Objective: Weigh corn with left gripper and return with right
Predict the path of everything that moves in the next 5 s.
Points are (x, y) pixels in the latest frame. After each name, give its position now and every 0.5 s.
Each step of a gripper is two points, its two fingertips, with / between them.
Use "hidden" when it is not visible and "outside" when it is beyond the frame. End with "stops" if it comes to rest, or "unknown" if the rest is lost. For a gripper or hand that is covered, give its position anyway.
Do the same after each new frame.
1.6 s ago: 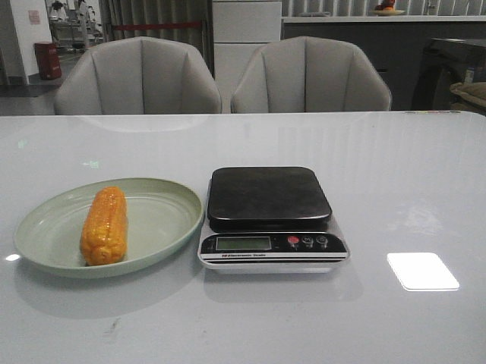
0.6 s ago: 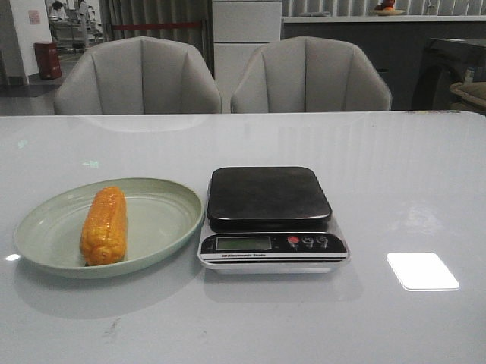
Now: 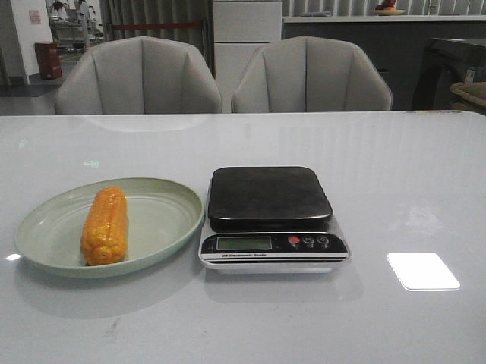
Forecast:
orange corn cob: (105, 226) (105, 226) (105, 226) (105, 226) (105, 227) (107, 227) (190, 192) (250, 185) (255, 183) stops
robot's left gripper: outside outside outside outside/(51, 111) (76, 191)/(127, 189) (102, 245)/(136, 243) (178, 167)/(201, 165) (250, 198)/(278, 195) (242, 167)/(284, 163) (191, 91)/(237, 86) (37, 65)/(88, 64)

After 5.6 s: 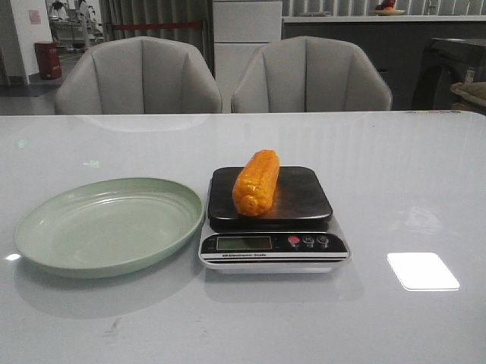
orange corn cob: (256, 182) (256, 182) (256, 182) (256, 182) (256, 182) (256, 182) (256, 182) (249, 176) (232, 161) (137, 176) (111, 227)
robot's right gripper: outside outside outside outside (453, 36)/outside (245, 34)/(304, 51) (229, 135)/(284, 140) (224, 195)/(277, 199) (207, 184)/(248, 188) (107, 200)/(151, 207) (81, 240)/(142, 242)

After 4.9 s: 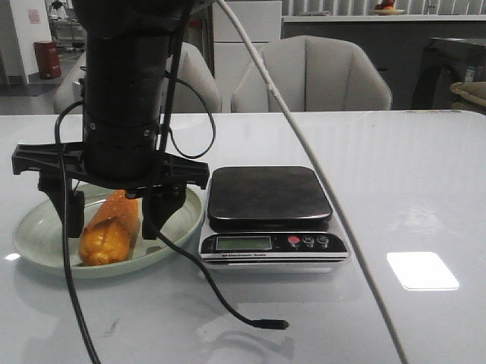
robot's right gripper: (81, 242)/(141, 246) (71, 151)/(136, 153) (186, 127)/(244, 119) (415, 79)/outside outside stops

